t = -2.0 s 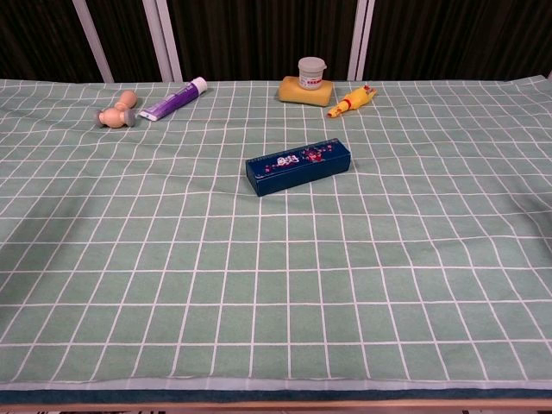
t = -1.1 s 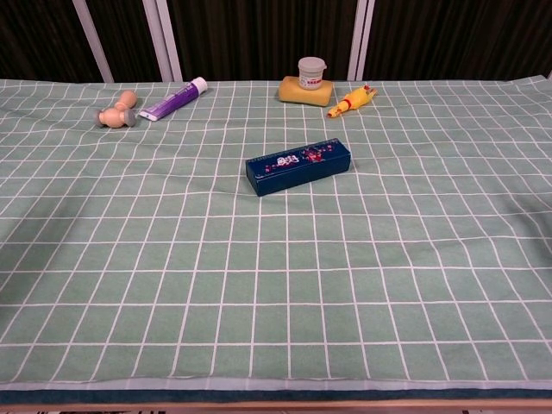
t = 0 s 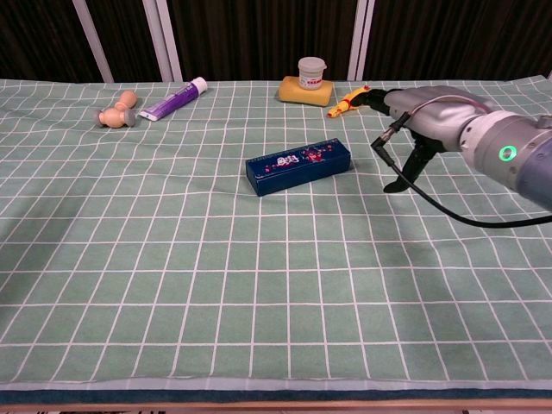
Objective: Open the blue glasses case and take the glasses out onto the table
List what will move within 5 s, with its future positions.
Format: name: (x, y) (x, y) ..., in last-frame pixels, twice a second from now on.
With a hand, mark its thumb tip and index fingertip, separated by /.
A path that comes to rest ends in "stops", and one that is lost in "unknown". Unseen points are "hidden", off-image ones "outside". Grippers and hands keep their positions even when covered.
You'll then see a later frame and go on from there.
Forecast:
blue glasses case: (298, 166) (298, 166) (298, 166) (298, 166) (298, 165) (298, 165) (298, 165) (298, 165) (298, 165) (300, 165) (309, 162)
robot hand with black fingers: (386, 190)/(351, 103) (338, 187)/(312, 108) (303, 185)/(284, 107) (267, 179)/(255, 101) (258, 173)/(249, 95) (249, 185)/(245, 118) (267, 182)/(261, 138) (268, 181)/(261, 147) (270, 179)/(263, 148) (273, 179)/(266, 148) (288, 175)/(279, 142)

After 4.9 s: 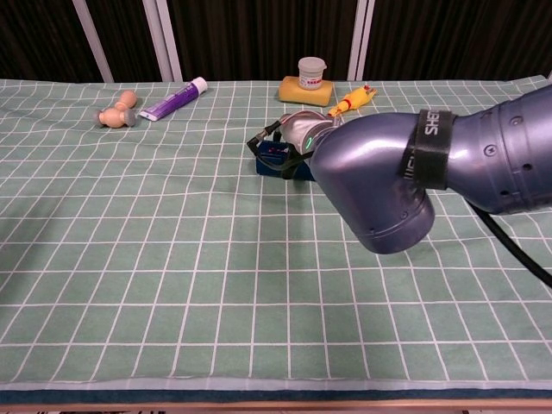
blue glasses case: (308, 162) (311, 160) (312, 154) (311, 158) (311, 158) (311, 158) (290, 166) (268, 178) (263, 201) (283, 213) (305, 222)
round wire-frame glasses: hidden hidden hidden hidden hidden hidden hidden hidden (283, 200) (304, 201) (320, 204)
robot hand with black fingers: (285, 177)/(276, 145) (298, 167)/(289, 133) (342, 150)/(333, 110) (305, 138)/(308, 98) (319, 169)/(329, 141) (305, 191)/(316, 156) (277, 205)/(277, 168) (256, 221)/(250, 179) (286, 253)/(268, 219) (352, 248)/(332, 219) (384, 244)/(365, 216)

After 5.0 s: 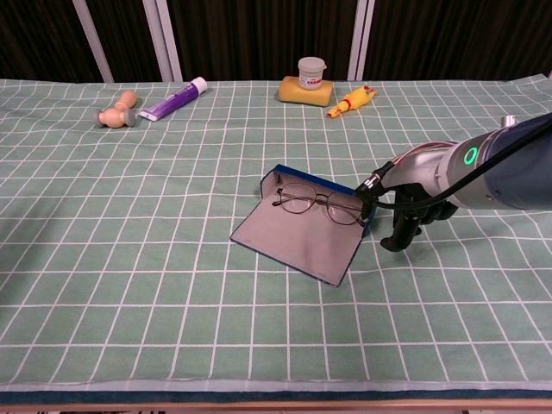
blue glasses case: (305, 222) (333, 219) (337, 219) (337, 219) (337, 219) (337, 219) (337, 219) (337, 220) (337, 222) (327, 209) (311, 192)
round wire-frame glasses: (320, 204) (333, 199) (336, 199) (336, 199) (336, 199) (336, 199) (336, 199) (336, 201) (335, 202) (326, 189) (315, 178)
robot hand with black fingers: (384, 244)/(365, 216) (397, 223)/(378, 191) (385, 210)/(365, 175) (370, 187)/(353, 149) (345, 191)/(337, 169) (340, 189)/(335, 175) (342, 188)/(338, 178) (343, 189)/(340, 179) (342, 189)/(340, 180) (335, 176)/(332, 167) (324, 159)/(320, 148)

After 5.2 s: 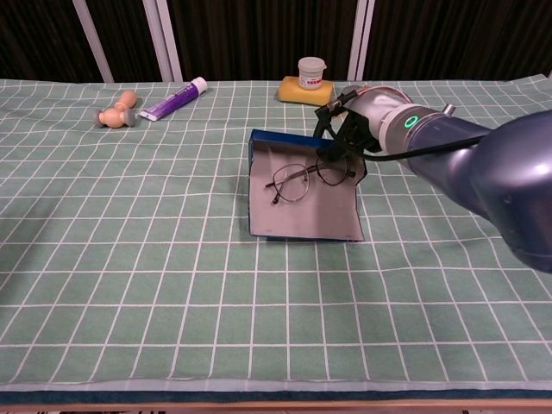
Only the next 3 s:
blue glasses case: (305, 186) (306, 189) (289, 166) (283, 158) stops
round wire-frame glasses: (310, 178) (324, 210) (330, 219) stops
robot hand with black fingers: (319, 154)/(316, 141) (317, 157)/(313, 145) (300, 136)/(299, 122) (288, 134)/(288, 107) (286, 141)/(291, 101) (390, 156)/(383, 91) (533, 184)/(500, 72)

